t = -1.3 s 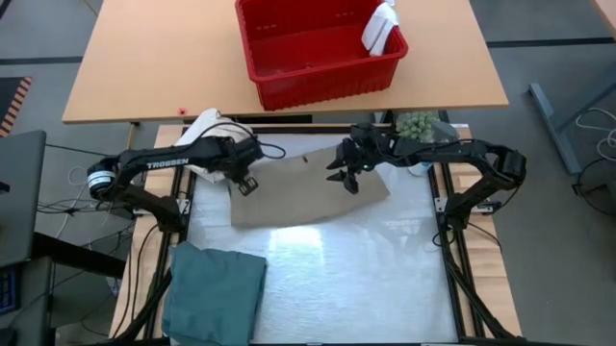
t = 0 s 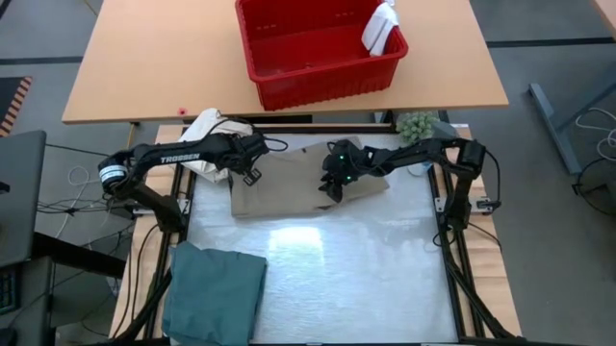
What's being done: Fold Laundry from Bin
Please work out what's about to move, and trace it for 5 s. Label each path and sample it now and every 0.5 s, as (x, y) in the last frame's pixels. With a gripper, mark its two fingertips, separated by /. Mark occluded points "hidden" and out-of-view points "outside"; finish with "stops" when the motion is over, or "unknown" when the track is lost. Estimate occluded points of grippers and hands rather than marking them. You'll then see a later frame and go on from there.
khaki shorts: (306, 179) (303, 179) (300, 179) (296, 179) (299, 182) (299, 182) (310, 181) (322, 180) (328, 179) stops
robot's left gripper: (240, 160)/(241, 161) (231, 158)/(232, 159) (240, 161)/(243, 165) (217, 148)/(227, 159) (224, 148)/(235, 158) (256, 168)/(266, 176) (246, 190)/(258, 195) (269, 192)/(280, 196) (280, 171)/(291, 178) (263, 161)/(273, 171) (274, 159)/(282, 170)
robot's right gripper: (318, 189)/(321, 180) (319, 189)/(323, 181) (320, 190)/(323, 182) (320, 190)/(323, 182) (320, 190)/(324, 182) (321, 190)/(324, 182) (321, 190)/(324, 182) (317, 185)/(318, 174) (296, 218)/(292, 203) (282, 225)/(279, 211) (280, 226)/(277, 210)

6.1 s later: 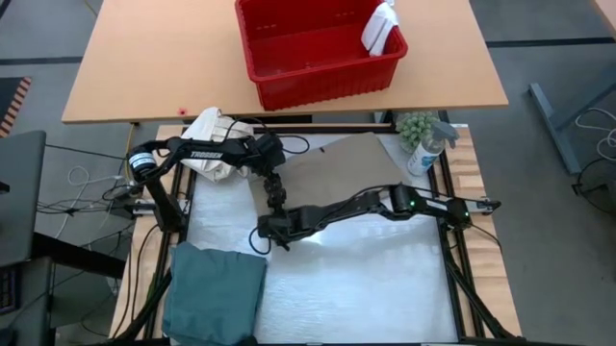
khaki shorts: (329, 179) (331, 178) (333, 202) (333, 210) (334, 218) (335, 222) (334, 224) (340, 230) (347, 235) (349, 234) (350, 231)
robot's left gripper: (275, 168)/(280, 179) (276, 170)/(281, 181) (272, 156)/(276, 169) (311, 174)/(306, 187) (326, 197)/(319, 209) (316, 200)/(311, 210) (315, 203)/(314, 206) (318, 199)/(313, 208) (325, 199)/(319, 206) (332, 219)/(332, 219) (331, 220)/(331, 220)
robot's right gripper: (274, 218)/(271, 201) (280, 209)/(280, 206) (279, 238)/(279, 235) (288, 267)/(287, 263) (295, 281)/(294, 278) (299, 291)/(298, 287) (299, 282)/(300, 278) stops

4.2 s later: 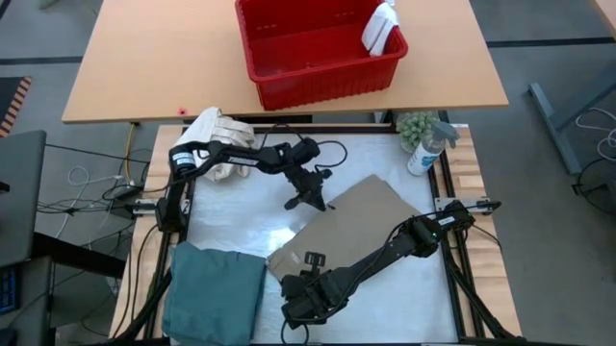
khaki shorts: (348, 235) (350, 233) (351, 230) (352, 227) (351, 219) (354, 211) (361, 205) (363, 202) (364, 198) stops
robot's left gripper: (325, 209)/(325, 210) (337, 221)/(337, 221) (326, 218)/(326, 218) (324, 218)/(324, 218) (319, 214)/(319, 214) (319, 212)/(319, 212) (321, 211)/(321, 211) (321, 213)/(321, 213) (321, 213)/(321, 213) (322, 219)/(322, 219) (323, 220)/(323, 220)
robot's right gripper: (300, 285)/(301, 281) (300, 289)/(300, 285) (303, 274)/(306, 271) (319, 257)/(322, 256) (313, 221)/(316, 220) (331, 230)/(334, 229) (368, 213)/(372, 213) (375, 194)/(378, 193) (387, 186)/(391, 185) (392, 175)/(396, 174) (390, 170)/(393, 169)

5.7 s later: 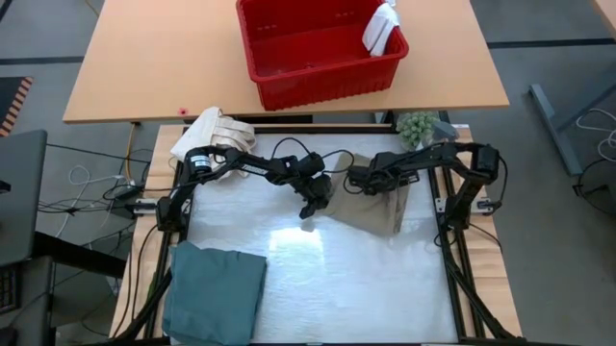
khaki shorts: (366, 193) (366, 193) (362, 195) (354, 199) (348, 196) (345, 194) (345, 193) (345, 193) (345, 193) (348, 194) (353, 195)
robot's left gripper: (323, 220)/(323, 220) (323, 220)/(323, 220) (324, 220)/(324, 220) (309, 221)/(309, 221) (297, 205)/(298, 207) (298, 195)/(300, 200) (299, 195)/(299, 195) (297, 192)/(299, 197) (296, 186)/(298, 190) (298, 175)/(298, 177) (320, 199)/(318, 205)
robot's right gripper: (390, 181)/(401, 177) (389, 163)/(406, 161) (369, 170)/(371, 169) (370, 187)/(370, 187) (364, 190)/(364, 190) (363, 190)/(363, 190) (363, 190)/(363, 190) (363, 191)/(363, 191) (363, 191)/(363, 191) (363, 187)/(363, 187) (363, 177)/(363, 177)

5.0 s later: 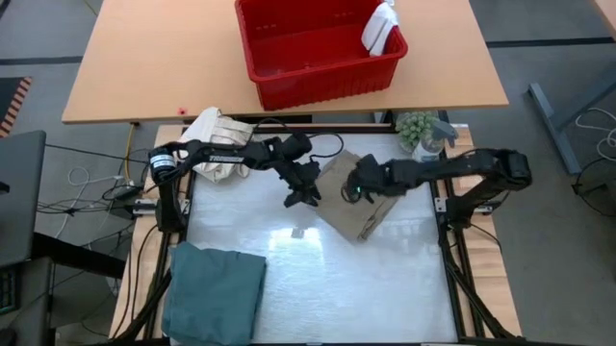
khaki shorts: (353, 195) (358, 198) (362, 207) (365, 212) (365, 215) stops
robot's left gripper: (320, 199)/(318, 205) (322, 202)/(322, 202) (321, 196)/(321, 196) (339, 197)/(339, 197) (339, 202)/(339, 202) (339, 198)/(339, 198) (335, 187)/(335, 187) (249, 193)/(249, 193) (141, 146)/(141, 146) (146, 155)/(146, 155) (153, 160)/(153, 160)
robot's right gripper: (363, 177)/(363, 177) (363, 219)/(363, 219) (365, 217)/(365, 217) (359, 219)/(359, 219) (357, 239)/(357, 239) (356, 241)/(356, 241) (356, 229)/(356, 228) (327, 250)/(327, 250) (261, 272)/(261, 272) (221, 292)/(221, 292) (223, 306)/(223, 305)

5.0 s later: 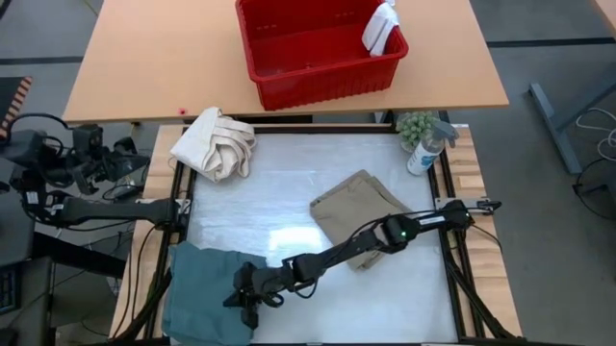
robot's left gripper: (153, 160)/(153, 160) (154, 161)/(154, 161) (160, 161)/(160, 161) (217, 173)/(217, 173) (285, 193)/(284, 204) (312, 189)/(315, 198) (302, 182)/(306, 187) (291, 177)/(294, 179) (279, 161)/(276, 162) (225, 133)/(215, 143) (153, 139)/(133, 152)
robot's right gripper: (223, 306)/(223, 305) (245, 295)/(245, 295) (239, 269)/(240, 268) (312, 227)/(312, 226) (343, 254)/(357, 250) (359, 253)/(376, 255) (342, 228)/(353, 224) (335, 243)/(345, 230) (339, 249)/(347, 234) (343, 247)/(349, 239) (333, 244)/(334, 243)

